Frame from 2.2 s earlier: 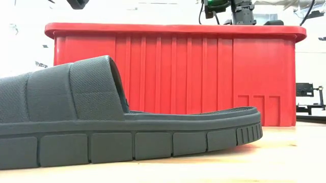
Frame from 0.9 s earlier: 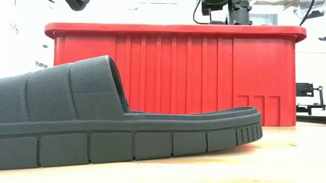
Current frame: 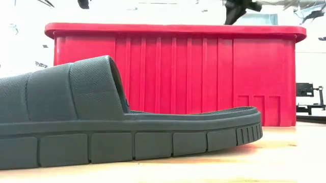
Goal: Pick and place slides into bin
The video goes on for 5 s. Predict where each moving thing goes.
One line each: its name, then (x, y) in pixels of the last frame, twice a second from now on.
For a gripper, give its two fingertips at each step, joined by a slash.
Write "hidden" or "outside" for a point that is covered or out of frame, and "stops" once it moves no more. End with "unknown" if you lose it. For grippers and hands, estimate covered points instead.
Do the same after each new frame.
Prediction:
robot's left gripper: outside outside (104, 10)/(113, 9) (111, 16)/(118, 15) outside outside outside outside outside outside outside
robot's right gripper: (225, 30)/(225, 30) outside outside outside outside outside outside outside outside outside outside

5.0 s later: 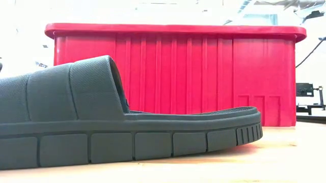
dark gray slide sandal: (115, 119) (115, 119) (115, 119) (115, 119) (115, 119) (115, 119) (115, 119) (111, 118) (104, 116) (98, 114) hidden
robot's right gripper: outside outside outside (217, 38)/(219, 40) (200, 82)/(209, 88) (207, 78)/(236, 94) (214, 82)/(242, 97) (214, 82)/(240, 96) (212, 94)/(237, 108) (209, 142)/(227, 149) (214, 102)/(215, 103)

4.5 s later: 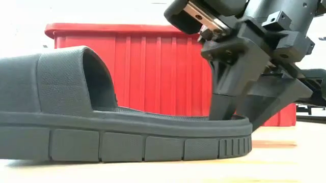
dark gray slide sandal: (98, 114) hidden hidden hidden hidden hidden (194, 37) hidden hidden hidden hidden
robot's right gripper: (209, 142)/(227, 149) (214, 102)/(215, 103) (205, 8)/(205, 8) outside outside (204, 3)/(204, 4) (204, 36)/(204, 36) (198, 56)/(198, 56) (192, 66)/(192, 66) (181, 62)/(181, 62) (178, 64)/(178, 64)

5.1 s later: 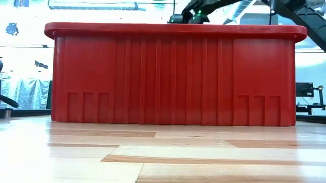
robot's right gripper: (180, 70)/(180, 70) (174, 80)/(174, 80) (181, 90)/(181, 90) (181, 92)/(181, 92) (182, 92)/(180, 92) (194, 90)/(192, 89) (200, 70)/(199, 72) (212, 80)/(210, 83) (208, 92)/(205, 93) (212, 99)/(209, 100) (212, 106)/(209, 107)

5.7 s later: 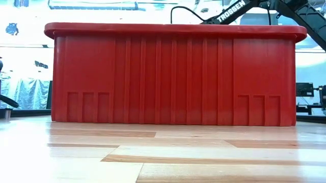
robot's right gripper: (215, 103)/(212, 104) (208, 102)/(206, 103) (214, 108)/(212, 108) (209, 109)/(209, 109) (209, 108)/(209, 108) (209, 107)/(209, 107) (208, 108)/(207, 107) (205, 84)/(205, 84) outside outside outside

